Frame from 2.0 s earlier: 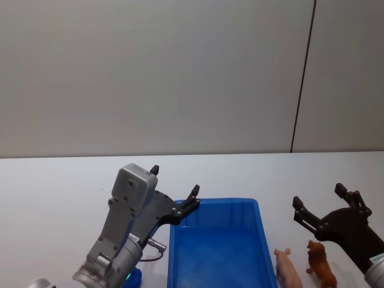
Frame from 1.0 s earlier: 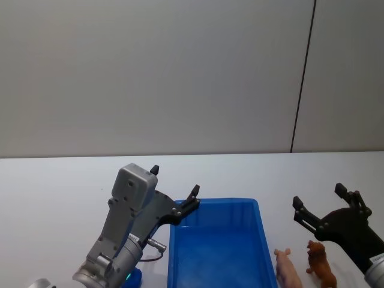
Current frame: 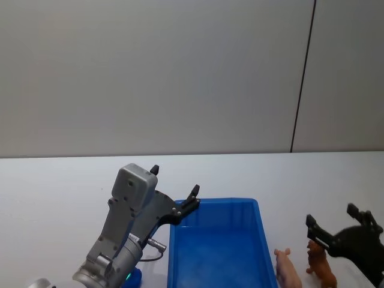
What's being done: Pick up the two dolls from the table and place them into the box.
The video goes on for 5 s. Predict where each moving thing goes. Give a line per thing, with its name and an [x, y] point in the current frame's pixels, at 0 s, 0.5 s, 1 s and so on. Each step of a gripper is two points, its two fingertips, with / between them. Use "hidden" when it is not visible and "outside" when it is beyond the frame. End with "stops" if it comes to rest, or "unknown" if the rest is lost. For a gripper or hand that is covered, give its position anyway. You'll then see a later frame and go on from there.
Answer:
brown toy lion: [321, 266] [321, 266] [321, 266] [319, 261] [313, 248] [307, 236] [293, 231] [268, 237] [242, 242] [232, 245] [232, 245]
robot's right gripper: [309, 221]/[348, 210] [315, 251]/[353, 241] [310, 276]/[347, 263] [313, 283]/[342, 272] [321, 278]/[334, 273] [316, 261]/[328, 257] [286, 235]/[297, 229] [245, 222]/[256, 216] [227, 221]/[252, 206] [242, 221]/[275, 204] [273, 237]/[308, 220]

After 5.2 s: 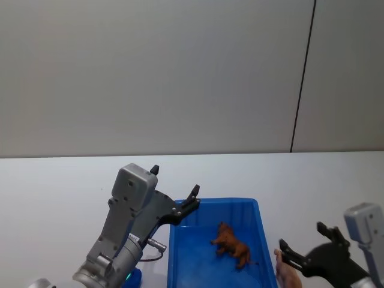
pink toy pig: [287, 272] [287, 272] [287, 272] [287, 272] [287, 272] [288, 271] [292, 269] [292, 267] [291, 261] [282, 244] [265, 219]
robot's right gripper: [283, 245]/[318, 228] [295, 269]/[329, 250] [294, 284]/[327, 262] outside/[324, 269] outside/[318, 270] [283, 287]/[315, 268] [291, 283]/[324, 265] [289, 278]/[313, 265] [289, 274]/[301, 267] [287, 250]/[300, 243] [270, 220]/[283, 213]

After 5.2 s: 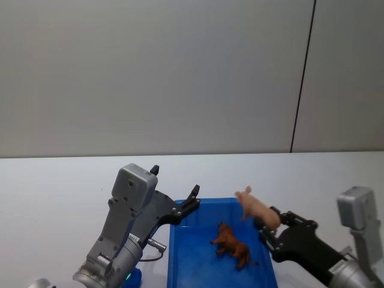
pink toy pig: [258, 209] [225, 263] [211, 284] stops
round blue toy: [128, 277] [128, 277] [128, 277] [128, 277] [128, 277] [128, 277] [128, 277] [128, 277] [128, 277] [130, 270] [134, 254]
robot's left gripper: [156, 167]/[194, 186] [156, 167]/[194, 186] [156, 167]/[194, 186] [156, 167]/[194, 186] [156, 167]/[194, 187] [138, 177]/[178, 193] [121, 200]/[162, 213] [113, 226]/[152, 237] [110, 245]/[147, 256] [115, 259]/[136, 264] [121, 253]/[132, 256]
robot's right gripper: [256, 222]/[269, 214] [229, 234]/[251, 219] [236, 230]/[268, 210] [270, 221]/[306, 205] [285, 219]/[323, 205] [289, 219]/[329, 205] stops

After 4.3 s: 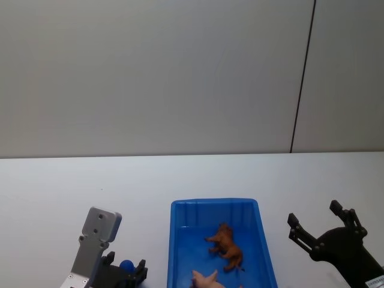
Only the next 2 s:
round blue toy: [128, 277] [133, 261] [137, 245] [151, 239] [182, 249]
robot's left gripper: [112, 255]/[141, 262] [120, 258]/[132, 261] [126, 237]/[135, 239] [147, 211]/[154, 213] [184, 197]/[201, 206]

